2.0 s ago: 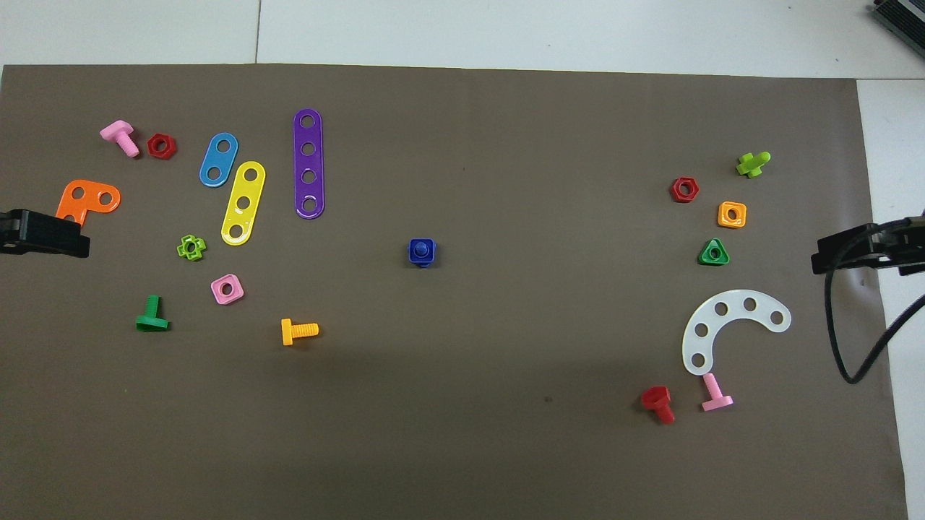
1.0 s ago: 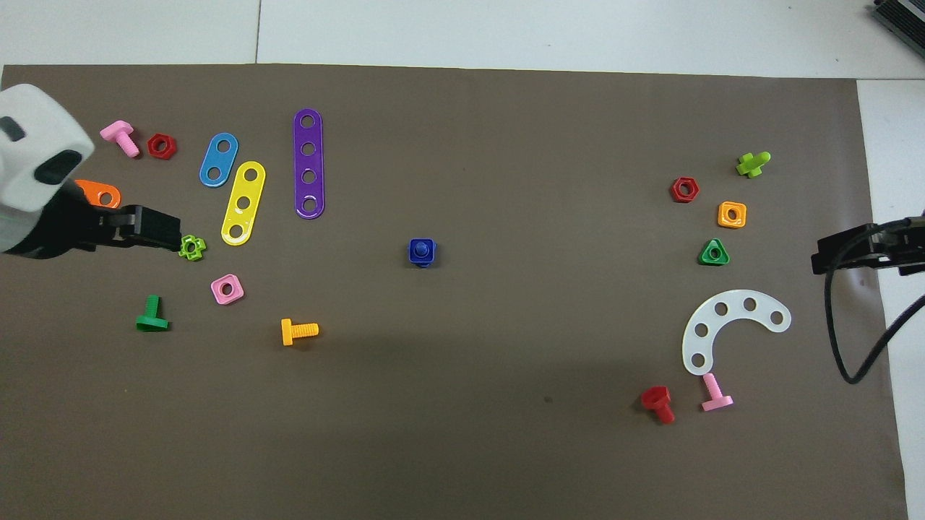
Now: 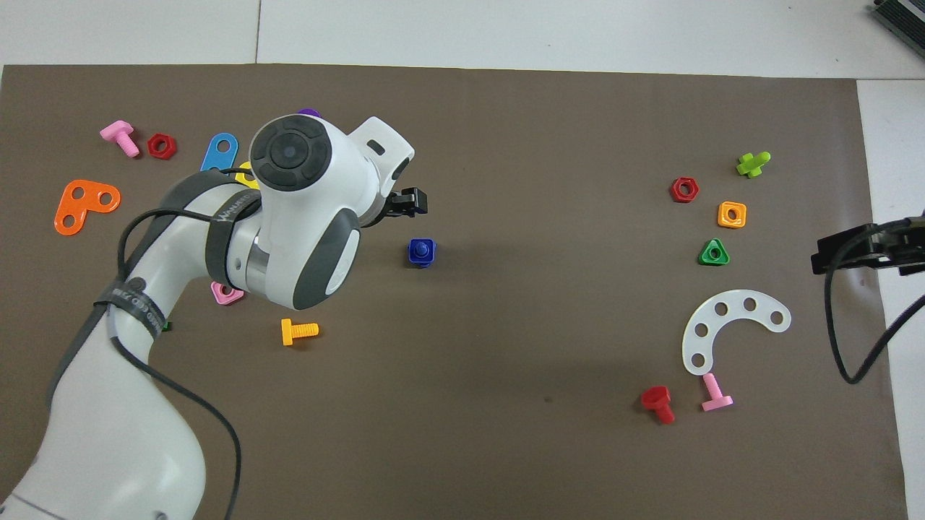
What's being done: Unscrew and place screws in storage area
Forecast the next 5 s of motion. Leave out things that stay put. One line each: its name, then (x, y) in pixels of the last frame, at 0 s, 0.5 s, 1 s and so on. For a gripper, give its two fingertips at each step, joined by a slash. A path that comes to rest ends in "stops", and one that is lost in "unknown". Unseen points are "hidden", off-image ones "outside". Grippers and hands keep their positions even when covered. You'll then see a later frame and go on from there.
blue square nut: (421, 251) (421, 251) (421, 251) (421, 251) (421, 251) (411, 239) (344, 222) (287, 234) (296, 251) stops
robot's left gripper: (410, 211)/(355, 215) (438, 234)/(391, 234) (443, 249)/(403, 248) (437, 251)/(403, 250) (432, 251)/(408, 250) (427, 237)/(402, 237) (349, 206)/(322, 208) (302, 236)/(278, 235) (315, 246)/(269, 244) (261, 243)/(206, 242) (144, 265)/(80, 260)
robot's right gripper: (899, 266)/(818, 265) (897, 266)/(817, 265) (856, 260)/(781, 261) (827, 247)/(754, 250) (817, 250)/(745, 254) (805, 249)/(733, 254) (630, 247)/(561, 243) (485, 253)/(429, 251) (449, 230)/(399, 228) (446, 237)/(406, 236) (430, 237)/(422, 237)

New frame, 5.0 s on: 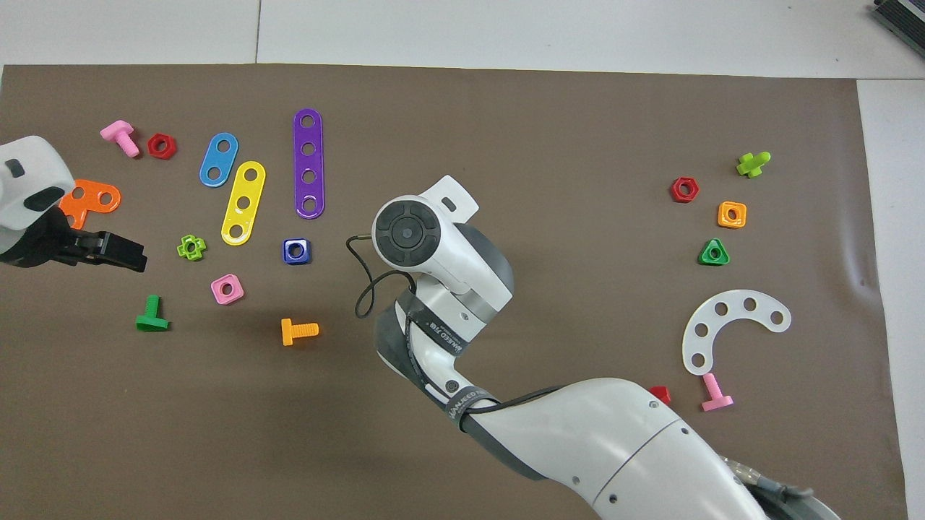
blue triangular-head screw: hidden hidden (549, 183) (613, 210) (667, 237) (679, 248) (675, 253) (669, 250) stops
robot's left gripper: (139, 265)/(74, 260) (83, 272)/(2, 270) (79, 269)/outside (82, 269)/outside (86, 251)/(2, 250) (78, 242)/outside (79, 225)/outside (79, 226)/outside (84, 231)/outside stops
robot's right gripper: (430, 237)/(423, 237) (430, 230)/(425, 230) (498, 178)/(492, 178) (625, 180)/(619, 180) (668, 209)/(662, 209) (682, 225)/(676, 226) (674, 231)/(668, 232) (693, 230)/(654, 234) (745, 233)/(687, 234) (849, 235)/(774, 225) (911, 250)/(829, 237)

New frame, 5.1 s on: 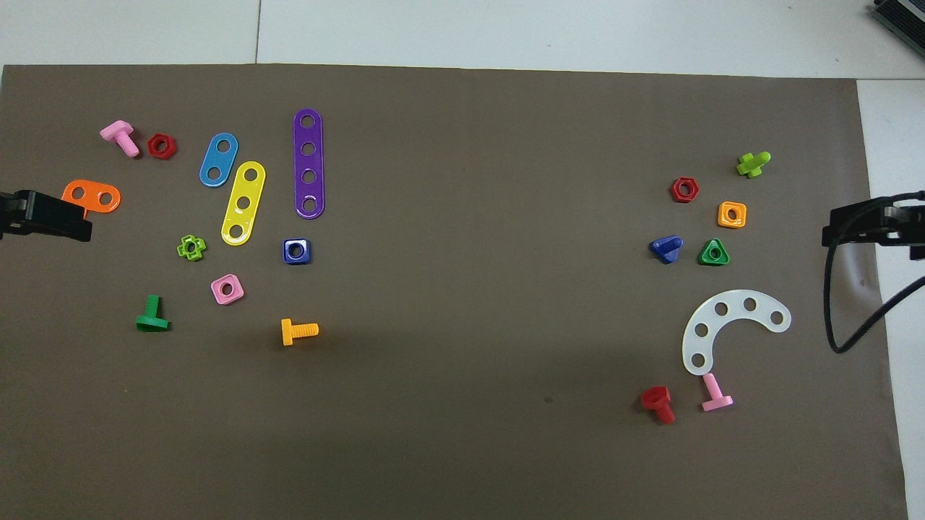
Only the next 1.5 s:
robot's right gripper: (910, 251)/(827, 239) (918, 258)/(836, 245) (907, 260)/(826, 249) (903, 271)/(821, 260)

